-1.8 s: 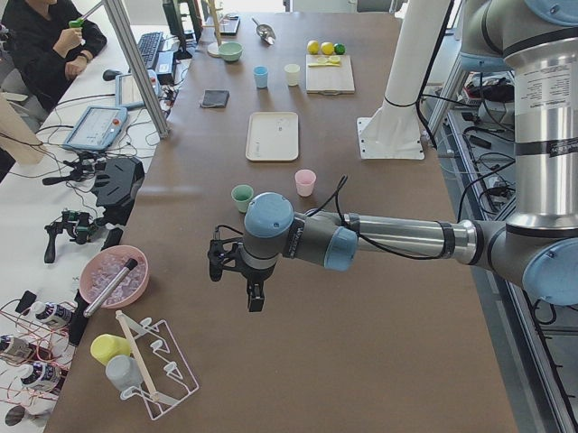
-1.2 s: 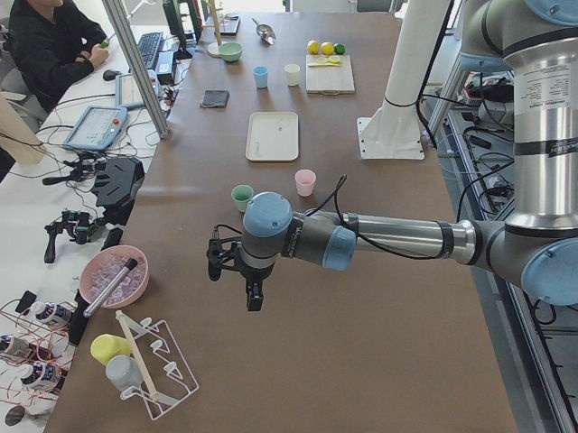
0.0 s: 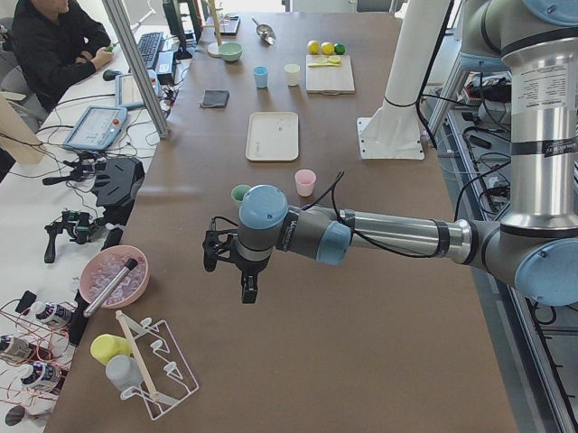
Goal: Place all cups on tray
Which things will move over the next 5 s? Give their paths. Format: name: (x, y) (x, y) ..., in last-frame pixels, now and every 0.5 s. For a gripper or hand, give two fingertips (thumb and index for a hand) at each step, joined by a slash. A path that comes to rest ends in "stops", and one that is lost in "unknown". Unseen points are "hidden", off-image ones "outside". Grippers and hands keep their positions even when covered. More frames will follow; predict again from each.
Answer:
cream cup: (293, 75) (293, 75) (293, 75) (293, 75) (293, 75) (293, 75) (293, 75) (289, 75) (284, 75) (278, 90) (282, 101)
robot's left gripper: (248, 300)/(248, 267) (239, 289)/(241, 257) (235, 285)/(239, 254) (233, 284)/(238, 254) (232, 284)/(237, 253) (232, 285)/(237, 254) (232, 285)/(237, 254) (230, 279)/(235, 249) (234, 253)/(237, 225) (254, 222)/(254, 197) (267, 211)/(266, 186)
robot's right gripper: (284, 6)/outside (278, 11)/(281, 4) (269, 29)/(272, 22) (277, 52)/(279, 45) (287, 64)/(288, 56) (292, 71)/(293, 63) (293, 74)/(293, 70) (292, 70)/(292, 70) (285, 72)/(285, 72) (280, 84)/(280, 83) (281, 100)/(281, 100)

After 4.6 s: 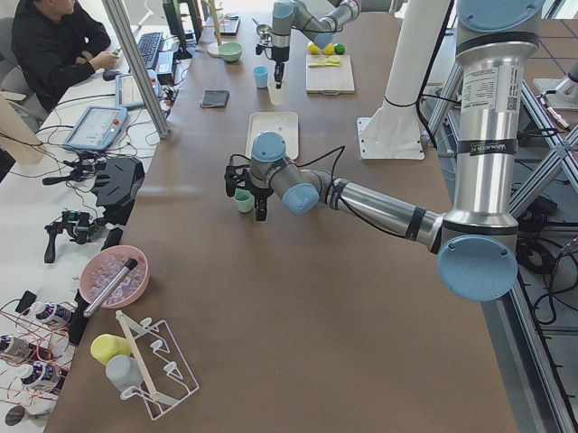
cream cup: (277, 93) (283, 103) (288, 113) (287, 114) (287, 114) (286, 115) (286, 115) (286, 115) (286, 115) hidden hidden
pink cup: hidden hidden hidden hidden (305, 182) (304, 182) (303, 182) (300, 176) (291, 151) (287, 143) (283, 138)
human hand on the left: (111, 52)/(118, 56) (113, 54)/(120, 57) (112, 53)/(120, 56) (91, 34)/(97, 33) (70, 15)/(74, 10) (63, 9)/(65, 3) (63, 10)/(62, 3) (71, 17)/(70, 12) (110, 46)/(116, 49) (115, 50)/(122, 54) (115, 51)/(122, 54)
robot's left gripper: (257, 219)/(257, 194) (269, 208)/(268, 184) (278, 204)/(278, 180) (287, 199)/(286, 176) (301, 196)/(300, 174) (309, 198)/(308, 178) (305, 197)/(304, 181) (304, 187)/(304, 186) (295, 165)/(295, 164) (284, 143)/(284, 142) (284, 144)/(284, 143)
robot's right gripper: (279, 87)/(279, 87) (283, 103)/(283, 102) (289, 110)/(289, 110) (287, 110)/(287, 109) (279, 107)/(282, 99) (272, 92)/(277, 84) (267, 84)/(272, 77) (261, 69)/(265, 62) (258, 58)/(261, 49) (253, 61)/(255, 52) (250, 66)/(252, 56)

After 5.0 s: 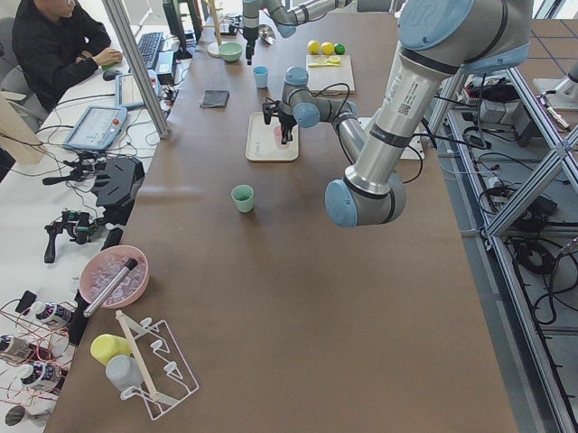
blue cup: (261, 78) (261, 78) (261, 78) (261, 78) (261, 78) hidden hidden hidden (254, 103) (257, 109) (259, 115)
robot's left gripper: (284, 144)/(284, 143) (285, 149)/(285, 148) (286, 149)/(285, 143) (288, 146)/(285, 129) (287, 143)/(285, 127) (279, 135)/(277, 117) (253, 140)/(253, 121) (224, 169)/(229, 150) (209, 195)/(217, 175) (206, 202)/(215, 182) (218, 201)/(225, 181)
robot's right gripper: (250, 66)/(252, 56) (251, 66)/(253, 57) (255, 68)/(257, 59) (258, 72)/(260, 62) (263, 76)/(264, 68) (262, 75)/(263, 75) (258, 74)/(258, 73) (252, 84)/(253, 84) (256, 105)/(256, 105) (261, 113)/(262, 112) (258, 112)/(260, 106)

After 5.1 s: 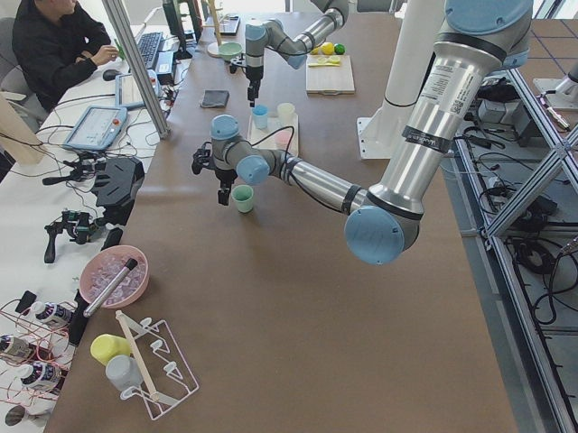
green cup: (243, 198) (242, 197) (241, 196) (240, 194) (247, 169) (253, 145) (256, 136) (257, 140) stops
robot's left gripper: (223, 202)/(230, 183) (234, 209)/(240, 190) (238, 212)/(242, 199) (238, 202)/(238, 201) (228, 168)/(228, 167) (245, 143)/(245, 142) (261, 141)/(261, 141) (258, 147)/(258, 147) (256, 144)/(256, 132) (248, 153)/(252, 134) (218, 200)/(225, 178)
robot's right gripper: (255, 109)/(257, 102) (245, 96)/(250, 87) (241, 89)/(246, 81) (237, 82)/(243, 75) (236, 72)/(241, 65) (239, 58)/(243, 50) (242, 49)/(244, 41) (242, 48)/(245, 41) (243, 48)/(245, 40) (251, 41)/(253, 34) (265, 27)/(266, 20)

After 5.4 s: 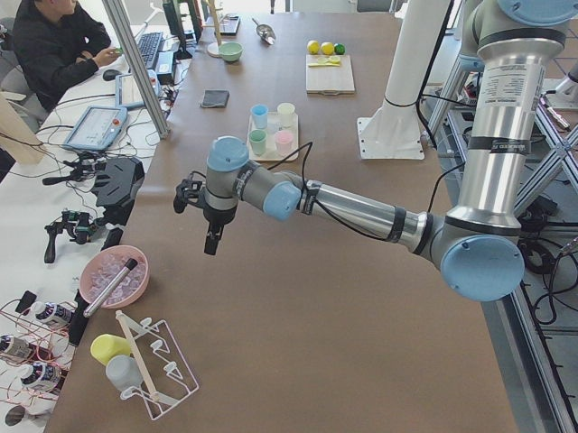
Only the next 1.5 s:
robot's left gripper: (212, 256)/(220, 230) (222, 297)/(228, 266) (237, 299)/(240, 266) (239, 300)/(241, 267)

